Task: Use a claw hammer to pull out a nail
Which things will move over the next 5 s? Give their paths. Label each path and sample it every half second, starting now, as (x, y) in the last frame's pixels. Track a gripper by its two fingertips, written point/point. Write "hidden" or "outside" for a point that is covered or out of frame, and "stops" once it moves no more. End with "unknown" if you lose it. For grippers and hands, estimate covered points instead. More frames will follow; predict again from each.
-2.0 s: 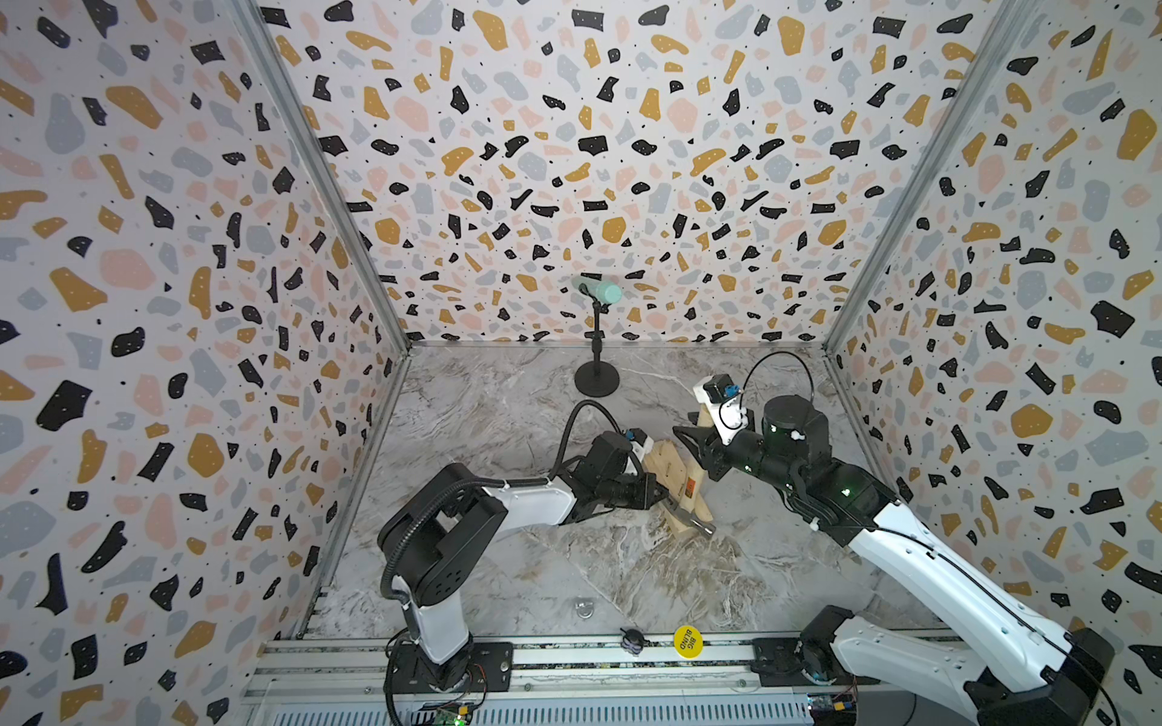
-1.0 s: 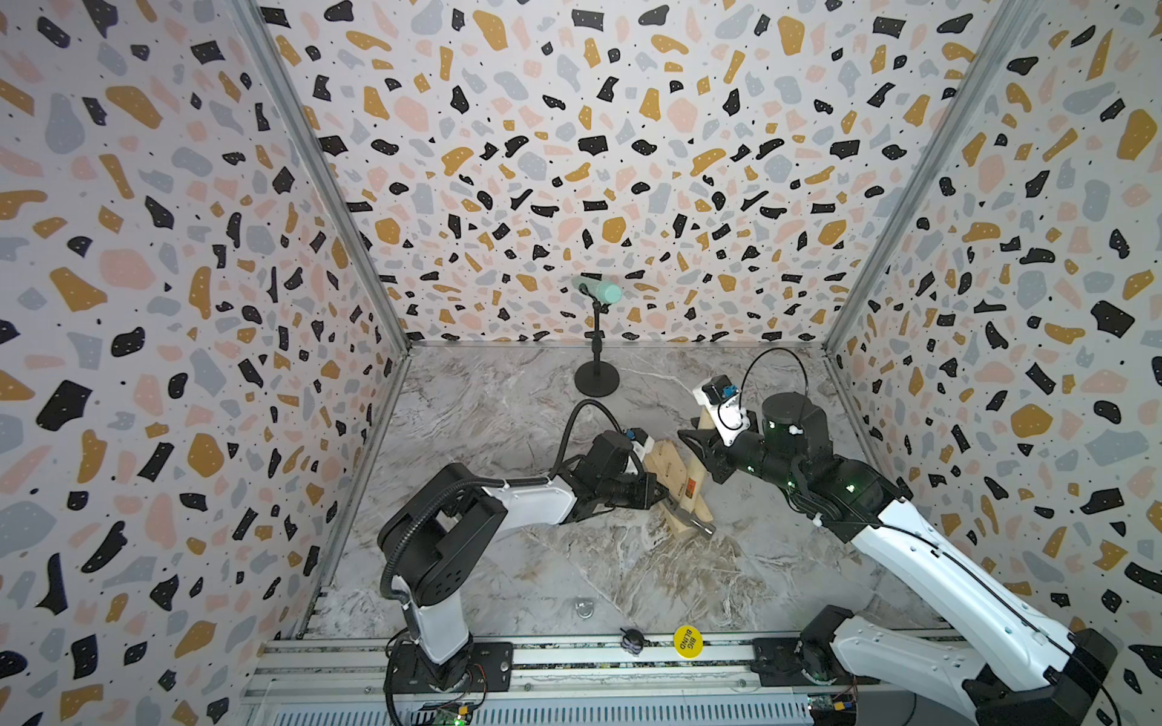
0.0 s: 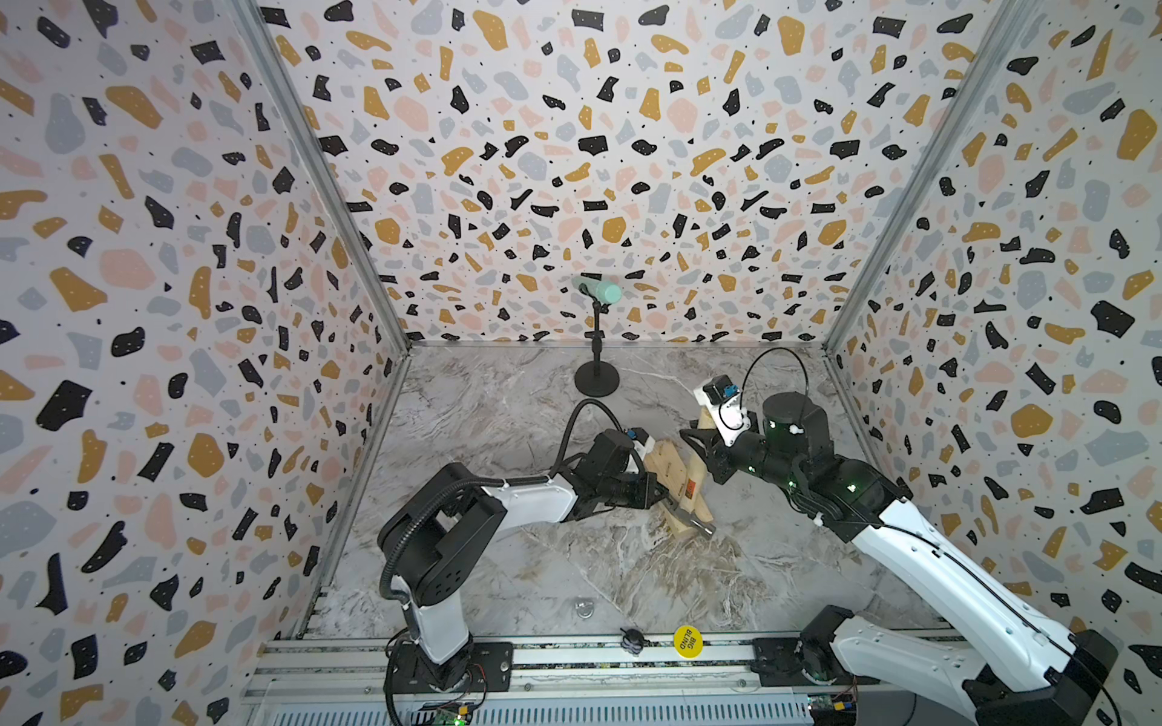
robot's left gripper: (663, 493)/(663, 493) (662, 489)/(666, 490) (650, 472)/(660, 472) (644, 465)/(657, 464) (639, 471)/(652, 469) (640, 471)/(652, 469) (641, 470)/(650, 469) (641, 467)/(650, 466) stops
robot's right gripper: (680, 434)/(689, 426) (682, 436)/(691, 428) (687, 431)/(696, 422) (695, 428)/(704, 419) (700, 430)/(709, 422) (695, 429)/(704, 421) (688, 425)/(697, 418) (685, 418)/(694, 411) (685, 419)/(694, 412) (694, 422)/(703, 415) (705, 430)/(715, 422)

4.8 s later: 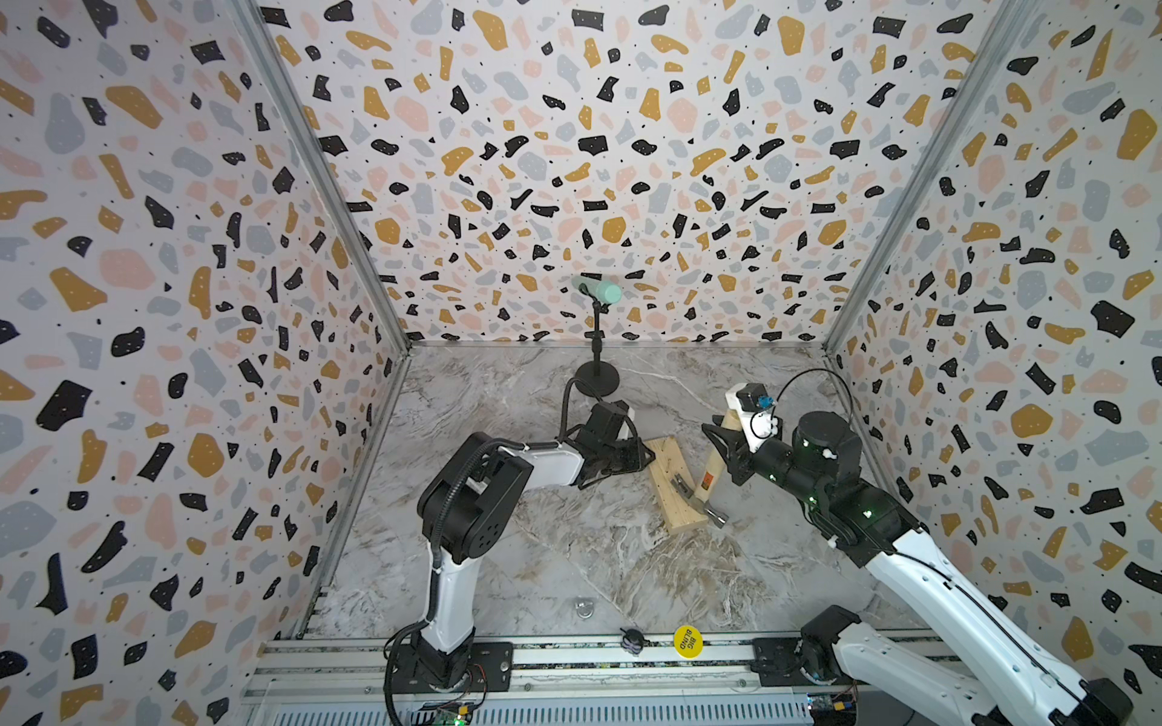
claw hammer with wooden handle: (712, 470) (715, 474) (719, 479) (723, 483) (727, 484) (730, 487) (732, 488) (732, 488) (735, 488) (738, 486) (744, 484)
robot's right gripper: (702, 427)/(711, 420) (709, 433)/(718, 426) (718, 440)/(727, 433) (724, 443)/(734, 436) (730, 445)/(740, 439) (736, 449)/(746, 443) (741, 452)/(751, 446) (742, 450)/(752, 445) (743, 451)/(753, 445) (746, 448)/(756, 443) (751, 433)/(762, 427)

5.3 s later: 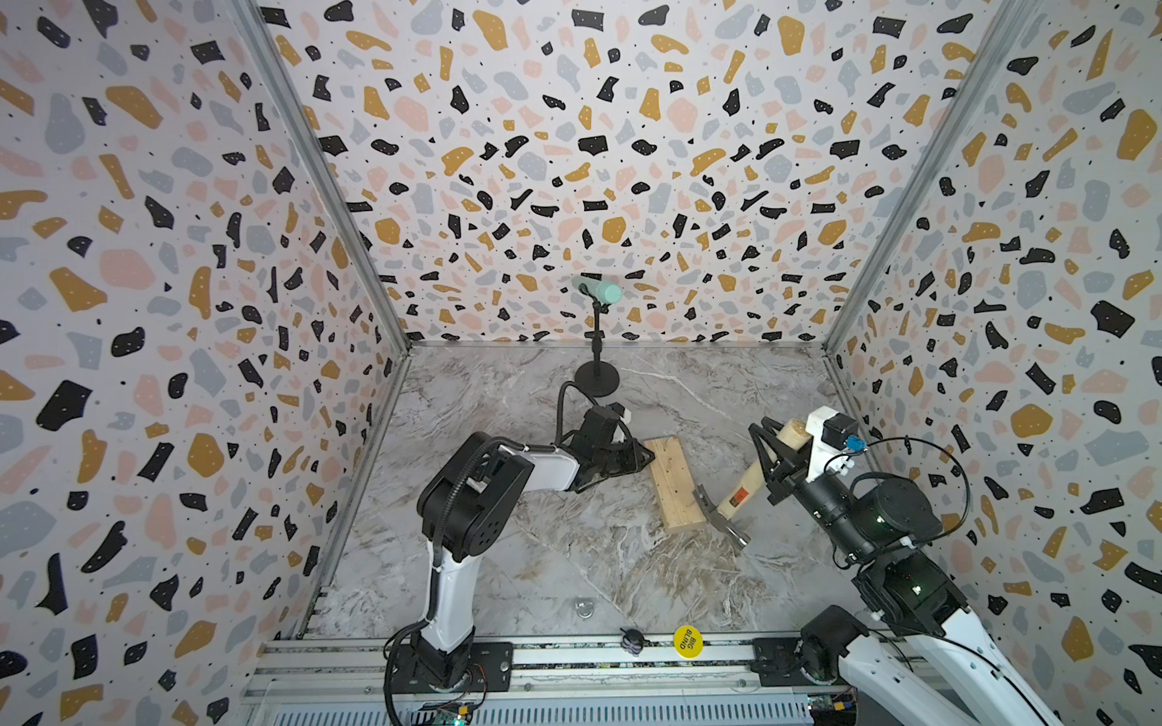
claw hammer with wooden handle: (750, 483) (750, 477) (743, 457) (745, 438) (733, 443) (727, 442) stops
robot's left gripper: (646, 461)/(652, 460) (640, 465)/(650, 464) (632, 457)/(646, 456) (616, 454)/(631, 456) (614, 460)/(629, 467) (620, 470)/(635, 479) (632, 482)/(647, 493) (643, 491)/(656, 503) (645, 497)/(656, 506) stops
robot's right gripper: (751, 425)/(762, 420) (743, 415)/(754, 409) (731, 388)/(740, 383) (743, 374)/(749, 373) (732, 376)/(737, 375) (727, 371)/(732, 371) (723, 369)/(727, 369) stops

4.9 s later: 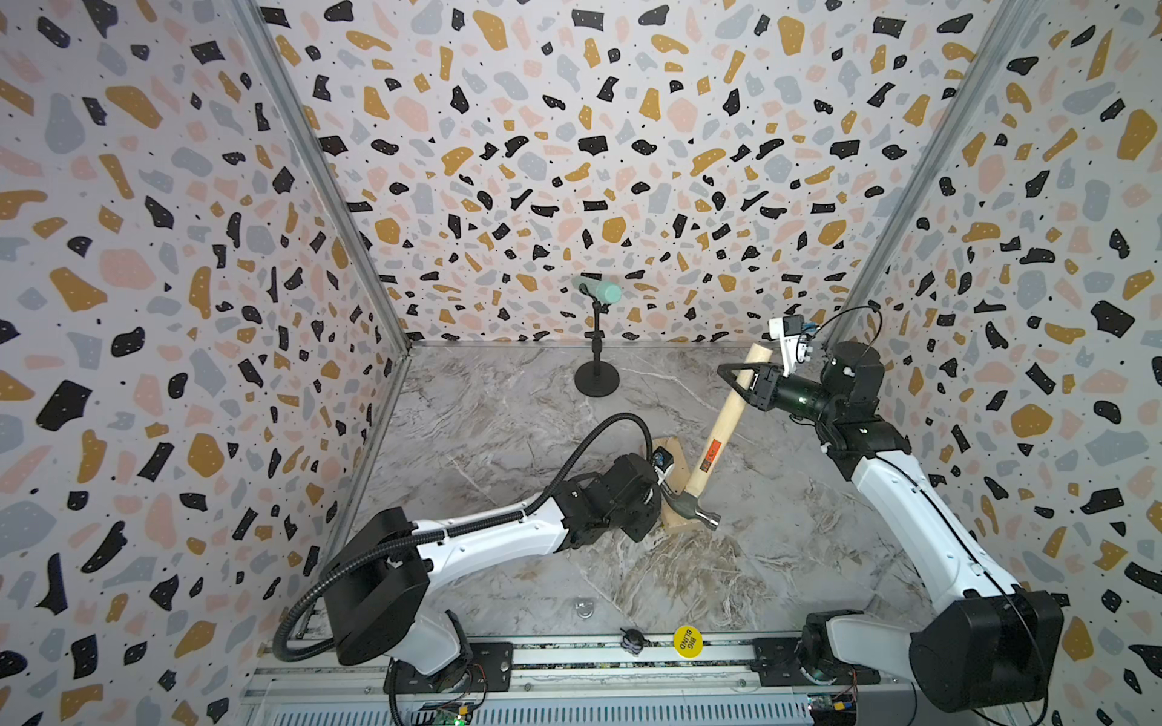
robot's left gripper: (648, 501)/(652, 504) (650, 502)/(650, 503) (648, 495)/(649, 495) (643, 488)/(644, 488) (629, 474)/(630, 474) (616, 472)/(617, 472) (606, 479)/(606, 479) (601, 490)/(602, 490) stops
robot's right gripper: (718, 368)/(722, 368) (717, 369)/(721, 368) (714, 370)/(718, 370) (717, 372)/(722, 371) (710, 371)/(716, 369) (693, 380)/(701, 376) (691, 387)/(700, 381) stops

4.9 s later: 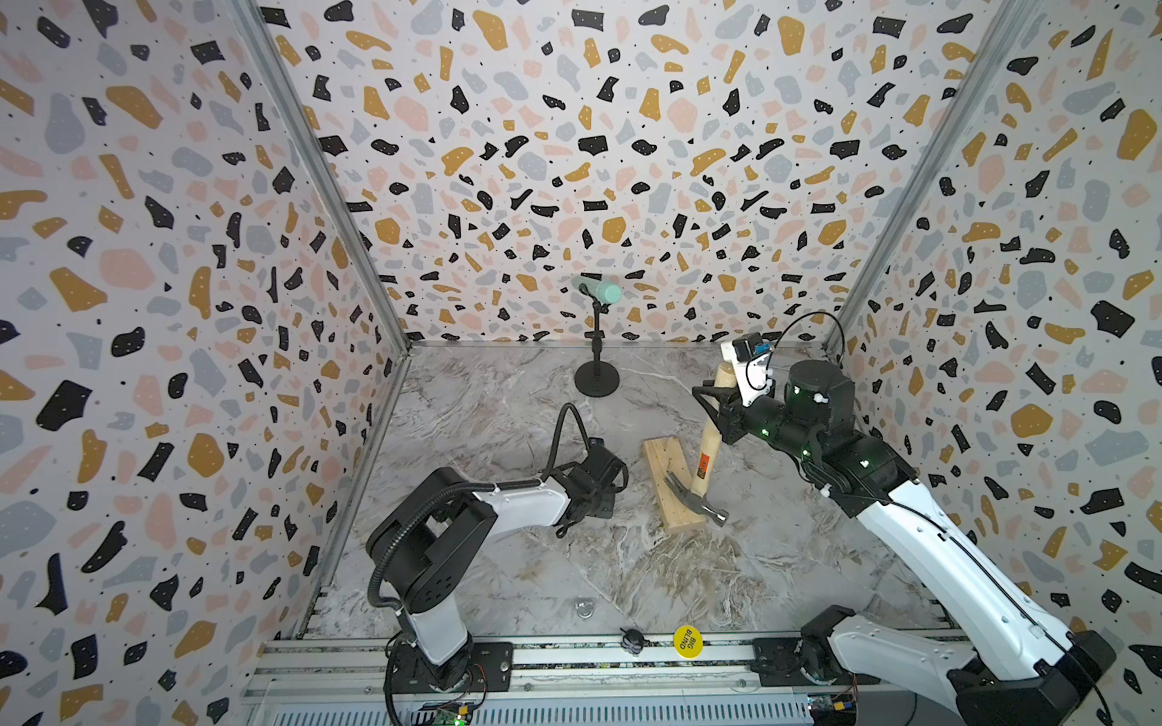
robot's left gripper: (596, 497)/(597, 497) (596, 497)/(597, 497) (596, 497)/(597, 497) (595, 497)/(598, 497) (598, 485)/(604, 486) (611, 465)/(622, 466) (636, 458)/(647, 459) (644, 462)/(655, 462) stops
robot's right gripper: (693, 390)/(702, 385) (693, 391)/(702, 385) (693, 391)/(702, 385) (693, 391)/(702, 385) (693, 391)/(702, 385) (695, 390)/(704, 383) (689, 378)/(699, 371) (671, 392)/(680, 385) stops

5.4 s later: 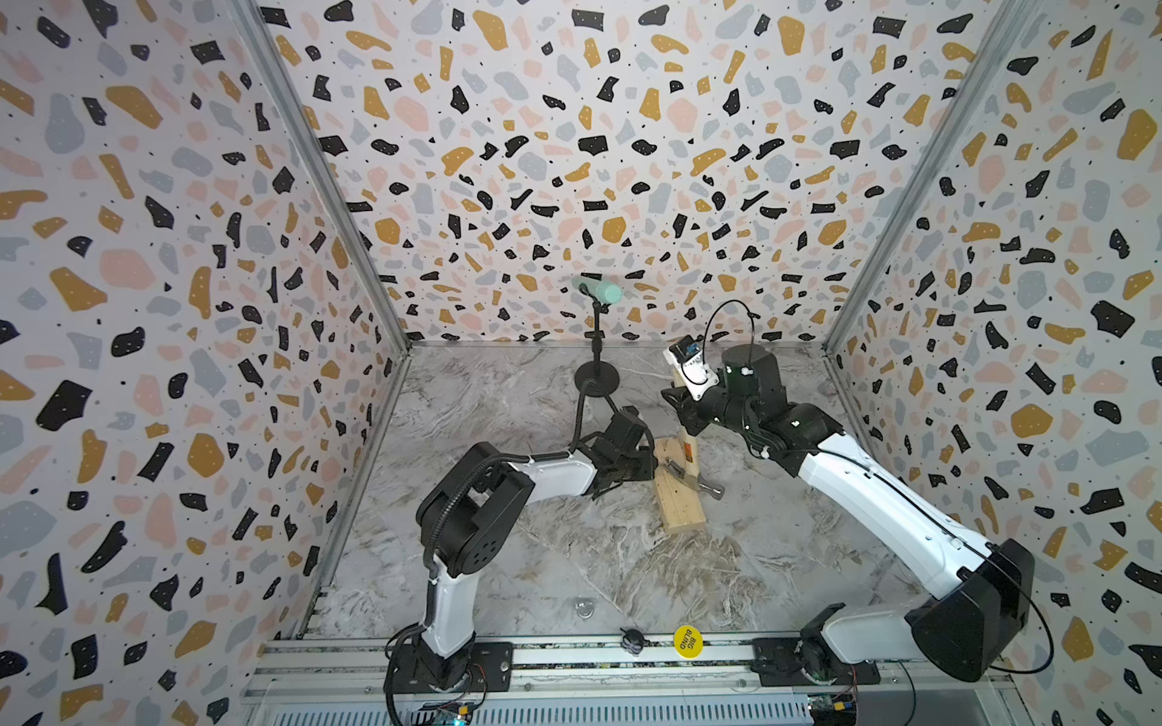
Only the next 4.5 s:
claw hammer with wooden handle: (688, 430) (688, 428) (695, 432) (700, 438) (705, 444) (710, 450) (713, 454) (716, 457) stops
robot's right gripper: (664, 393)/(672, 385) (663, 390)/(671, 383) (675, 388)/(684, 382) (690, 397)/(699, 391) (698, 403)/(707, 397) (700, 408)/(710, 401) (704, 413)/(713, 407) (709, 418)/(718, 412) (717, 423)/(726, 417) (717, 423)/(727, 417)

